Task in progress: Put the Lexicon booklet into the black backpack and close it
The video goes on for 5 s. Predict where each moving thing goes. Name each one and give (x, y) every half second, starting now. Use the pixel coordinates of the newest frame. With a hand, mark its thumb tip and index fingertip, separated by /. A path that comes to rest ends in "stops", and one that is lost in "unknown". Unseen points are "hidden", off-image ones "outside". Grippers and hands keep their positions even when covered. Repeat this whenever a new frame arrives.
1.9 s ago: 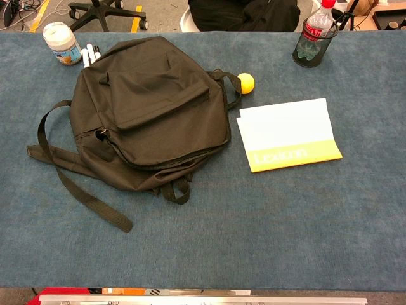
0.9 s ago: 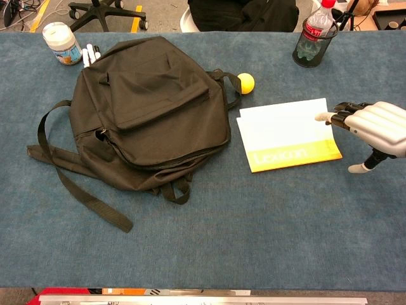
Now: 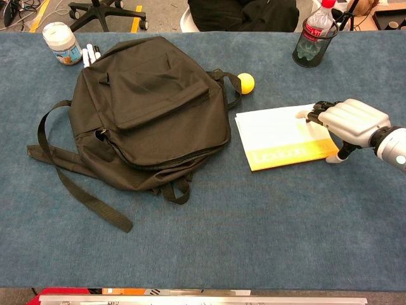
white and yellow Lexicon booklet: (287, 136) (285, 135) (272, 121) (268, 115) (272, 108) (293, 84) (347, 44) (375, 34) (377, 38) (382, 40) (389, 40)
left robot hand: outside outside outside outside outside outside (52, 151)/(87, 111) (91, 161)/(129, 130) (111, 166)/(148, 134) (126, 169)/(161, 135) (141, 168)/(173, 133)
right robot hand: (327, 159)/(296, 116) (325, 159)/(295, 116) (311, 132)/(289, 111) (303, 118)/(292, 107) (303, 102)/(299, 96) (322, 73)/(318, 65) outside outside outside outside outside

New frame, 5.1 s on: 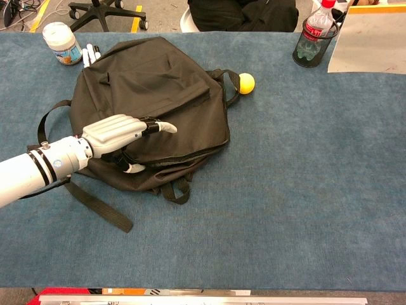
white and yellow Lexicon booklet: (390, 40) (392, 36) (384, 37) (336, 79) (280, 104) (264, 99) (250, 119) (243, 143) (232, 154) (217, 152) (208, 124)
left robot hand: (144, 167)/(176, 131) (161, 152)/(167, 141) (170, 125)/(161, 117) (146, 87)/(131, 73) (138, 76)/(122, 63) (136, 69)/(121, 56) (135, 64)/(120, 51) (135, 63)/(120, 51) (136, 64)/(121, 52) (136, 66)/(121, 54) (137, 71)/(122, 60)
right robot hand: outside outside outside (393, 56)/(386, 44) (318, 85)/(310, 76) (309, 83)/(304, 69) (299, 104)/(297, 90) (290, 128)/(288, 116) (276, 139)/(276, 130) (258, 139)/(259, 133) (249, 117)/(250, 115)

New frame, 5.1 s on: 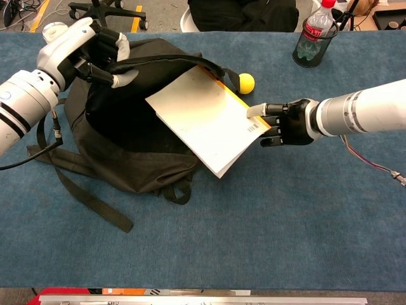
white and yellow Lexicon booklet: (207, 118) (205, 137) (195, 128) (181, 114) (178, 103) (178, 98) (172, 95) (166, 103) (167, 112) (171, 114) hidden
left robot hand: (137, 72)/(122, 61) (136, 68)/(121, 57) (141, 74)/(126, 63) (140, 83)/(125, 72) (138, 85)/(122, 74) (134, 88)/(118, 77) (130, 89)/(113, 78) (128, 92)/(112, 80) (129, 94)/(115, 81) (134, 109)/(126, 97) (135, 135)/(148, 96)
right robot hand: (247, 113)/(249, 111) (244, 132)/(245, 130) (233, 126)/(235, 124) (218, 113)/(219, 111) (216, 102)/(216, 104) (215, 98)/(214, 102) (206, 96)/(205, 100) (202, 97)/(196, 98) (229, 105)/(214, 100) (282, 99)/(260, 86) (325, 83)/(300, 65)

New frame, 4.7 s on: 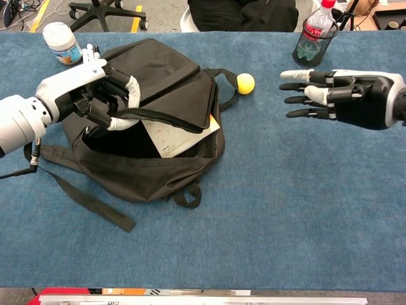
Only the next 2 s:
left robot hand: (138, 119)/(133, 108) (134, 146)/(158, 88) (128, 136)/(150, 75) (115, 123)/(131, 60) (84, 103)/(90, 39)
right robot hand: (306, 91)/(281, 75) (338, 78)/(313, 58) (344, 87)/(320, 63) (361, 87)/(336, 57) (390, 80)/(367, 45)

